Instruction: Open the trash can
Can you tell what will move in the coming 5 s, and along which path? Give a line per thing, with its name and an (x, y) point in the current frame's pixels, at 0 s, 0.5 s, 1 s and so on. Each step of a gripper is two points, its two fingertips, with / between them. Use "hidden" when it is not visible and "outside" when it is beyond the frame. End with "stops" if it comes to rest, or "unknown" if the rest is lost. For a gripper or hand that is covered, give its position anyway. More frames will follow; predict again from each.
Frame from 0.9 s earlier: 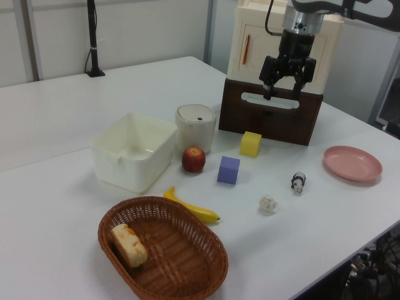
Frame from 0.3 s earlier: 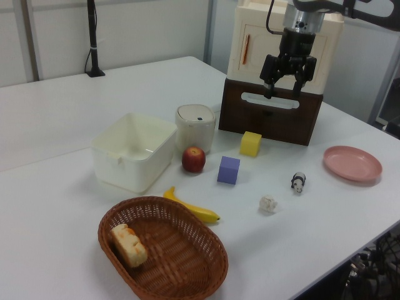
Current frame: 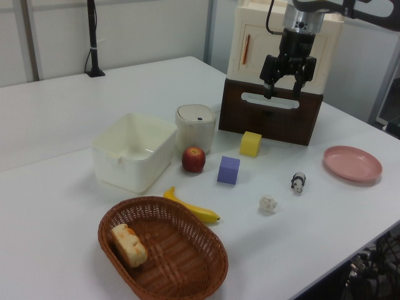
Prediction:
gripper: (294, 97)/(268, 98) (291, 99)/(265, 101) (290, 102)/(265, 103) (290, 102)/(265, 104) (279, 107)/(275, 108) (267, 103)/(267, 103) (227, 90)/(227, 90) (212, 95)/(211, 95) (202, 103)/(202, 103) (202, 106)/(202, 106) (200, 112)/(200, 112)

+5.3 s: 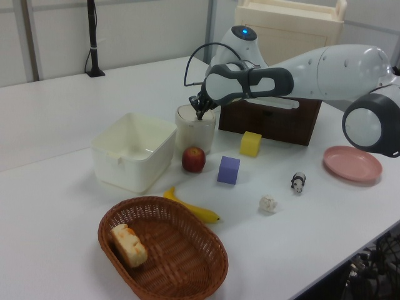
small white lidded trash can: (196, 129) (196, 129) (196, 129) (197, 129) (197, 129) (196, 127) (196, 122) stops
gripper: (199, 116)/(199, 116) (200, 117)/(199, 117) (201, 116)/(201, 116) (202, 116)/(201, 116) (202, 116)/(201, 117) (199, 103)/(199, 103) (220, 83)/(220, 83) (247, 98)/(240, 100) (281, 89)/(257, 93) (285, 88)/(262, 92) (287, 92)/(263, 95)

